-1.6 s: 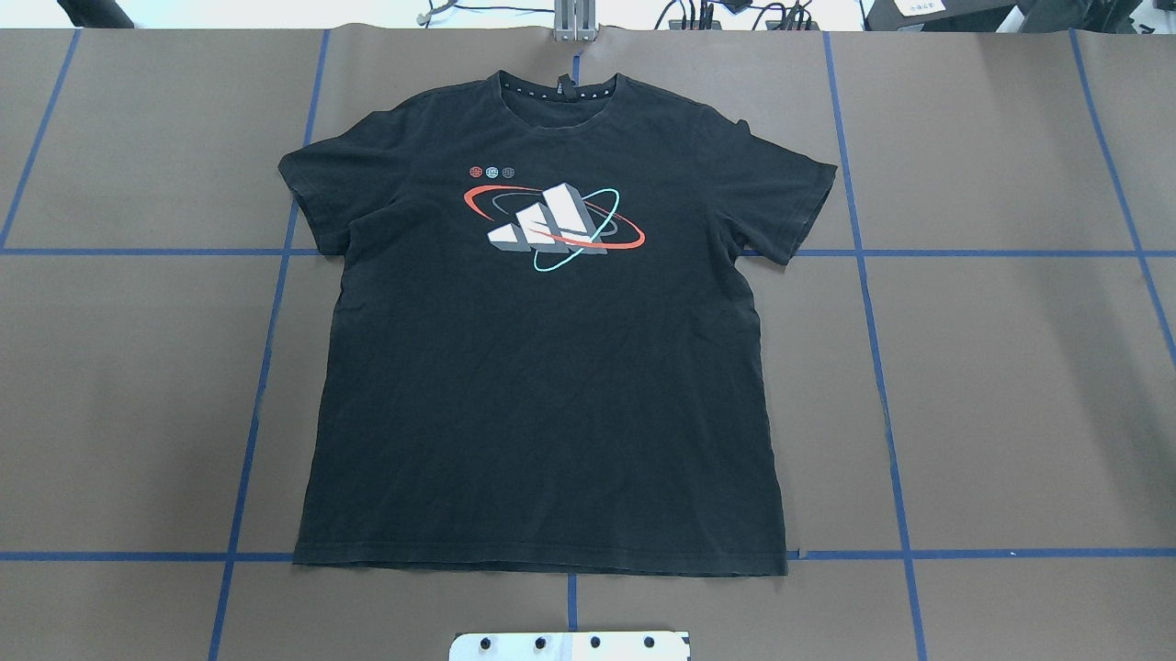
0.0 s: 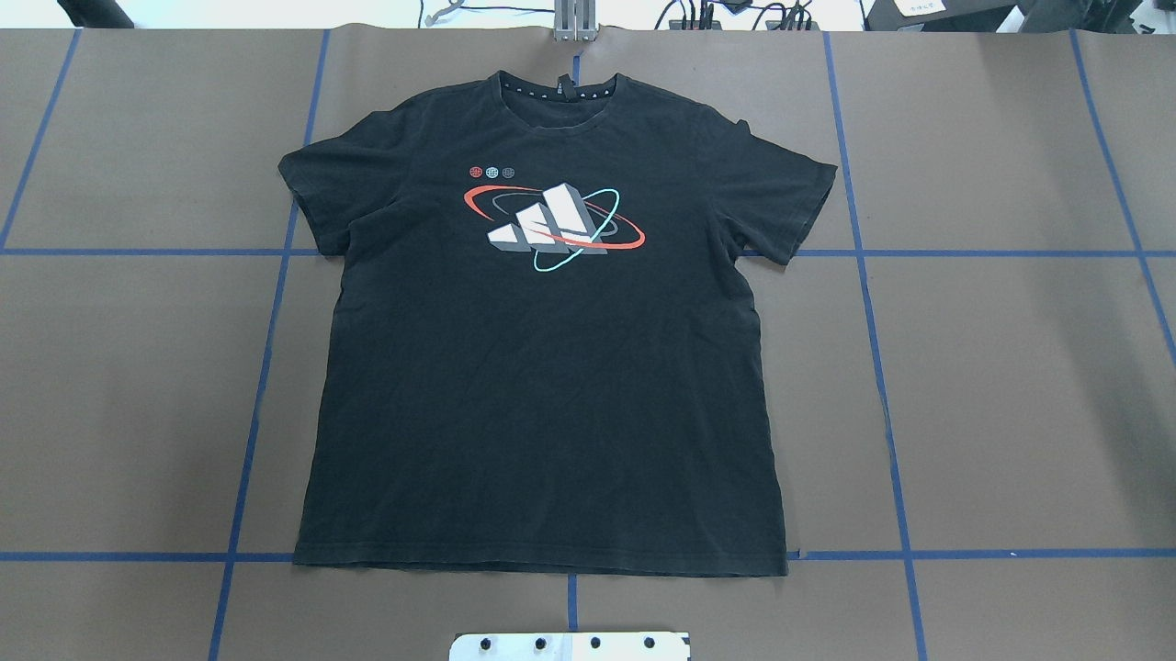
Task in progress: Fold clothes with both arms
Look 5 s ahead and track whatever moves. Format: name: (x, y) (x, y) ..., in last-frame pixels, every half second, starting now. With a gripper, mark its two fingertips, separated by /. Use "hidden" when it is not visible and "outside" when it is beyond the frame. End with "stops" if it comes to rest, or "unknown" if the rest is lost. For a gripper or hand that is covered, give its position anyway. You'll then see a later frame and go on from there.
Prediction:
robot's left gripper: outside outside outside outside outside outside outside outside outside outside outside/(27, 160)
robot's right gripper: outside (1020, 167)/(1080, 164) (867, 124)/(925, 137) (818, 141)/(867, 154) (818, 161)/(850, 169) (833, 166)/(833, 166) (799, 148)/(799, 148) (710, 151)/(710, 151) (658, 144)/(658, 144) (641, 145)/(641, 145) (631, 147)/(641, 152)

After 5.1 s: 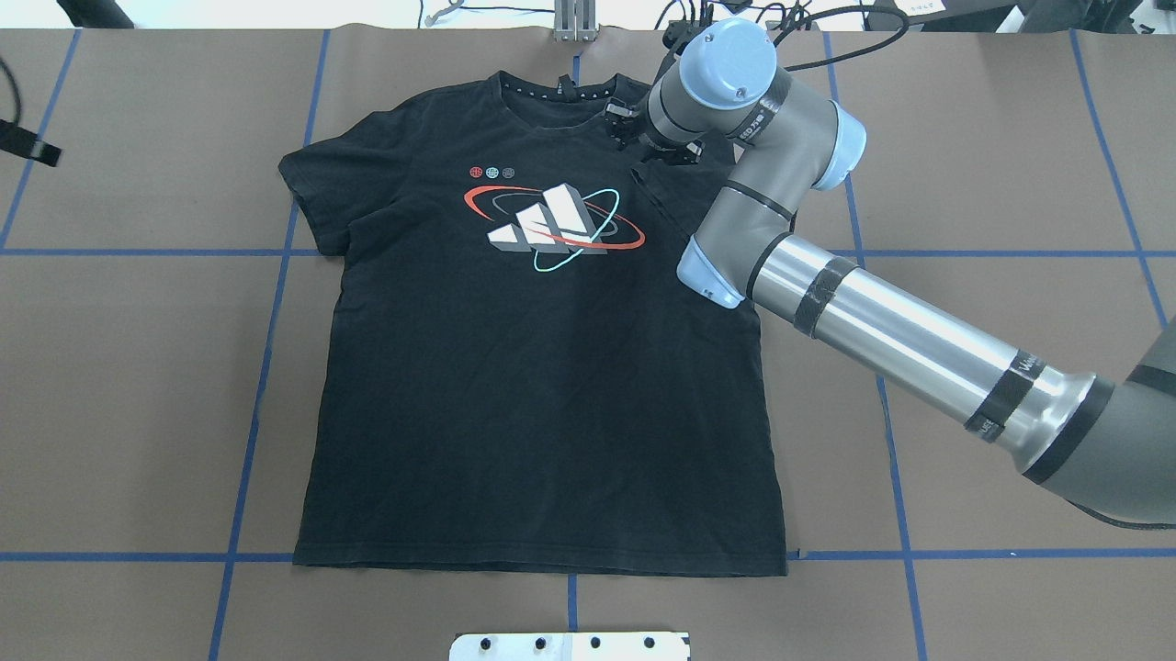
robot's left gripper: outside/(57, 159) (152, 167)/(207, 178) (211, 166)/(263, 169) (247, 164)/(283, 166) (258, 166)/(289, 168) (267, 164)/(293, 166) (272, 164)/(295, 165) (274, 167)/(294, 168) (285, 167)/(288, 167) (299, 159)/(299, 159) (391, 162)/(391, 162)
robot's right gripper: (624, 146)/(642, 155) (600, 158)/(655, 187) (637, 202)/(692, 231) (667, 218)/(722, 247) (670, 219)/(725, 247) stops

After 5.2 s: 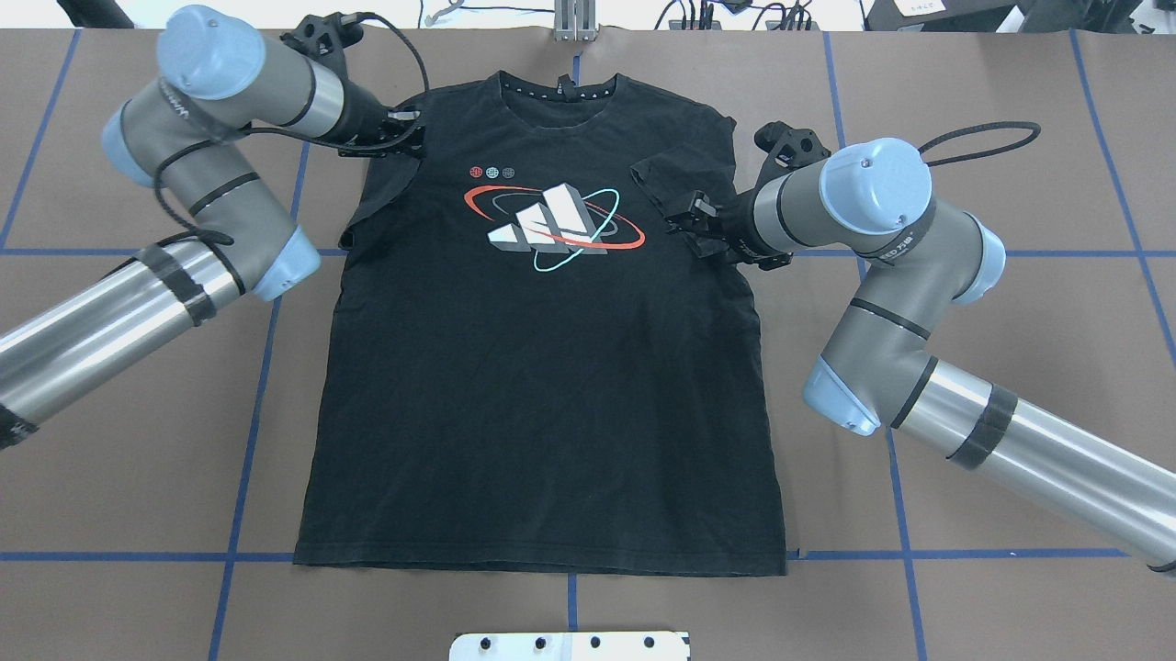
robot's left gripper: (423, 151)/(424, 150) (453, 132)/(453, 132) (461, 139)/(476, 135) (418, 160)/(473, 144) (363, 210)/(416, 190) (348, 218)/(400, 199) (347, 219)/(400, 200) (347, 220)/(399, 200) stops
robot's right gripper: (672, 228)/(727, 256) (672, 229)/(727, 257) (671, 229)/(726, 256) (669, 230)/(727, 267) (739, 374)/(806, 409) (754, 510)/(811, 549) (750, 557)/(805, 592) (754, 556)/(802, 587) (759, 554)/(795, 578) (769, 554)/(788, 567) (781, 551)/(781, 551)

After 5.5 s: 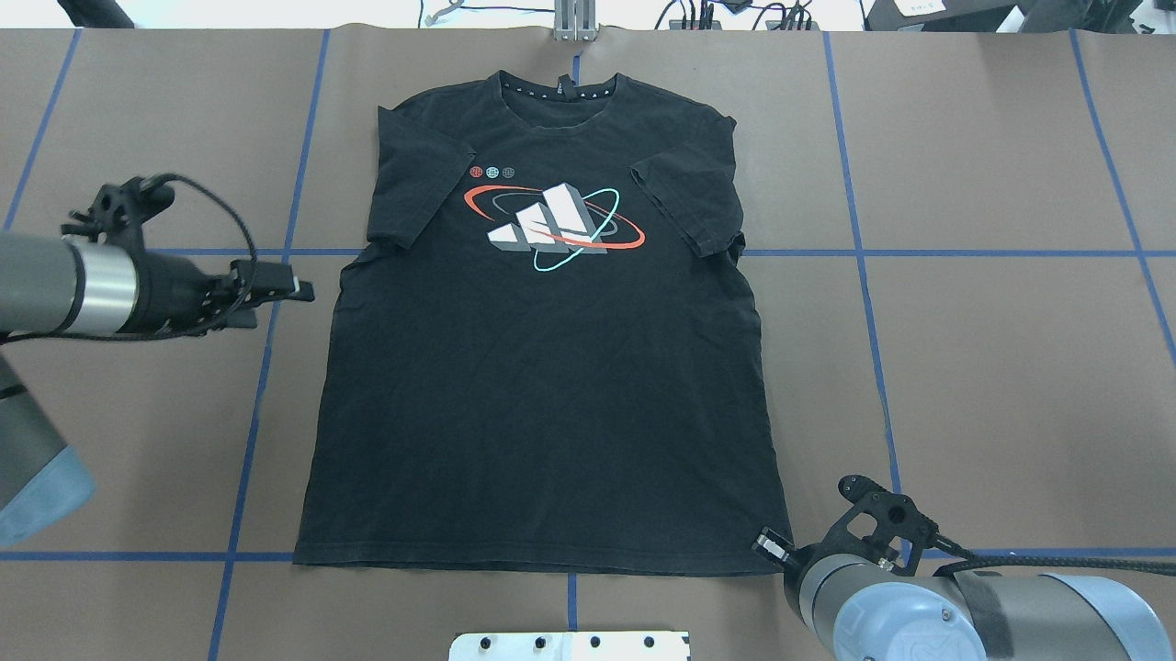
black printed T-shirt: (548, 336) (549, 338) (557, 345) (562, 350) (562, 351) (562, 351) (562, 351) (563, 363) (565, 378) (566, 376) (568, 328)
robot's left gripper: (261, 319)/(313, 295) (250, 434)/(305, 403) (264, 502)/(324, 465) (288, 544)/(349, 510) (298, 580)/(348, 554) (308, 593)/(338, 579) (320, 583)/(320, 583) (307, 596)/(307, 596) (319, 647)/(320, 647) (328, 587)/(329, 587) (304, 398)/(304, 397)
robot's right gripper: (791, 559)/(792, 559) (801, 566)/(801, 566) (811, 574)/(811, 574) (824, 579)/(825, 580) (822, 581)/(822, 581) (820, 581)/(821, 581) (820, 580)/(820, 580) (827, 583)/(827, 583) (833, 614)/(833, 614) (835, 552)/(836, 552) (831, 398)/(831, 399)

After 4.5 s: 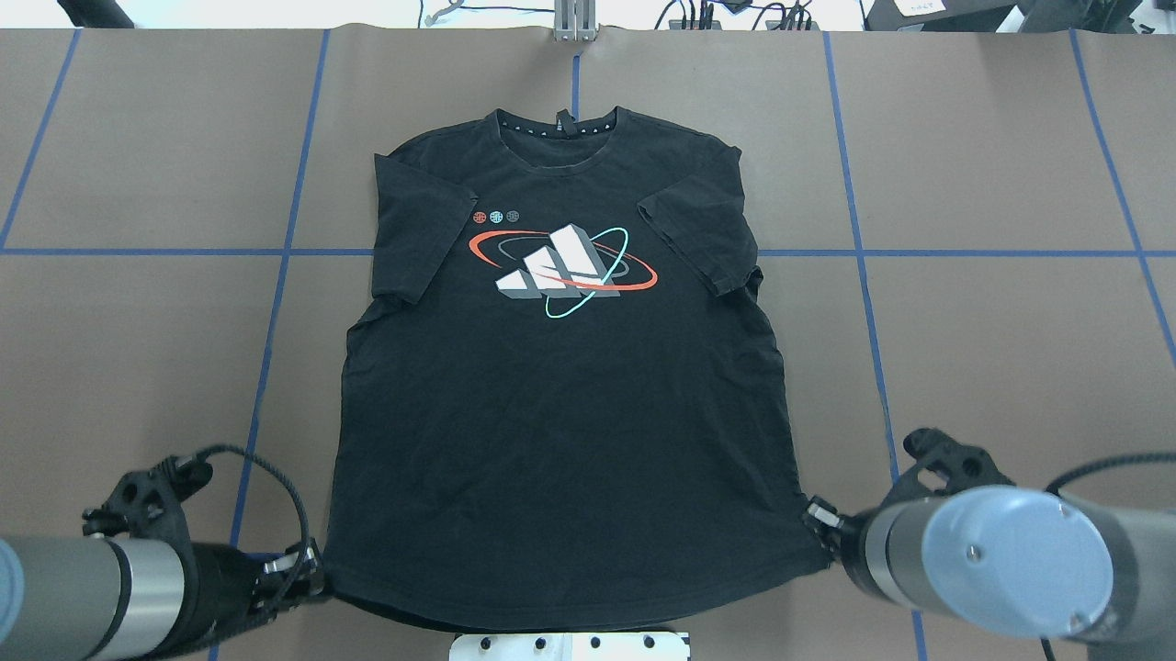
black printed T-shirt: (566, 376) (568, 328) (571, 279) (562, 250) (555, 241) (545, 234) stops
robot's left gripper: (329, 584)/(329, 584) (303, 394)/(303, 394) (289, 256)/(290, 255) (309, 176)/(309, 176) (322, 152)/(323, 152) (323, 144)/(323, 144) (322, 135)/(328, 131) (303, 100)/(319, 86) (299, 92)/(316, 77) stops
robot's right gripper: (835, 550)/(835, 550) (832, 396)/(832, 396) (884, 276)/(885, 276) (821, 192)/(821, 192) (781, 147)/(781, 148) (771, 152)/(771, 152) (759, 142)/(771, 149) (740, 141)/(775, 168) (743, 220)/(778, 264) (738, 281)/(770, 329) (738, 323)/(771, 366)

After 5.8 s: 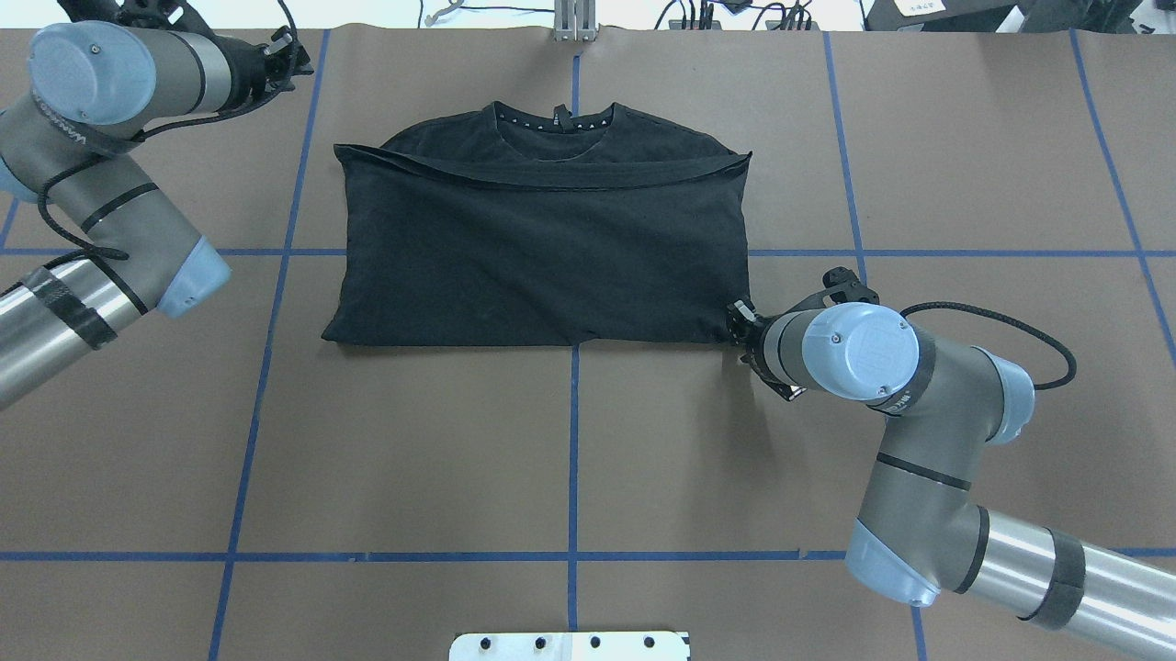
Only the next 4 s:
black printed T-shirt: (542, 231) (542, 231) (542, 231) (542, 231) (542, 231) (542, 231) (549, 237) (579, 271) (647, 367)
robot's left gripper: (291, 82)/(308, 67) (291, 83)/(308, 68) (292, 84)/(309, 69) (291, 87)/(308, 72) (290, 88)/(308, 72) (291, 88)/(309, 72) (292, 88)/(310, 72) (302, 84)/(320, 67) (336, 93)/(354, 75)
robot's right gripper: (737, 339)/(748, 357) (745, 346)/(745, 346) (750, 342)/(751, 342) (735, 322)/(755, 354) (734, 315)/(759, 354) (746, 330)/(747, 333) (747, 327)/(748, 328) (774, 395)/(775, 397) (793, 594)/(795, 596)

